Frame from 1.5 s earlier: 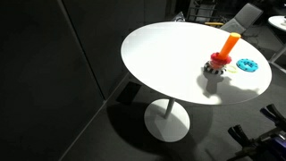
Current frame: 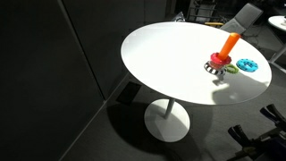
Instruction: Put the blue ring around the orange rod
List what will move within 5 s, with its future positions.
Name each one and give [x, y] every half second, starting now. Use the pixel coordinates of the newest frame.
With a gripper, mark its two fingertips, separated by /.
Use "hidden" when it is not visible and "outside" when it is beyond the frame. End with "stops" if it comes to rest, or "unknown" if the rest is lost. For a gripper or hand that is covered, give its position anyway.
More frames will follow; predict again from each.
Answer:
gripper: outside outside/[284, 29] outside/[277, 35] outside/[274, 38] [284, 40]/[271, 44] [276, 48]/[262, 53] [266, 56]/[253, 61] [261, 61]/[248, 66] [257, 63]/[244, 68] [252, 64]/[240, 69] [246, 67]/[241, 69]

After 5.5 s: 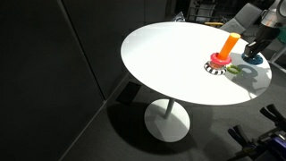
blue ring: [252, 59] [256, 44] [254, 28] [247, 19] [242, 17] [241, 20] [241, 23] [242, 27] [243, 30] [243, 32] [243, 33]
gripper: [250, 59]/[246, 60] [254, 44]/[249, 45] [252, 27]/[247, 29] [245, 19]/[241, 20] [240, 16]/[236, 17] [240, 18]/[235, 20] [239, 22]/[234, 24] [239, 28]/[234, 30] [241, 31]/[237, 33] stops

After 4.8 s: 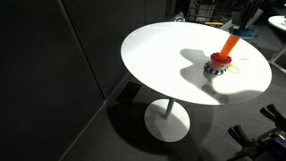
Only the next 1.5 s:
blue ring: [243, 32] [243, 35] [243, 35] [226, 52]

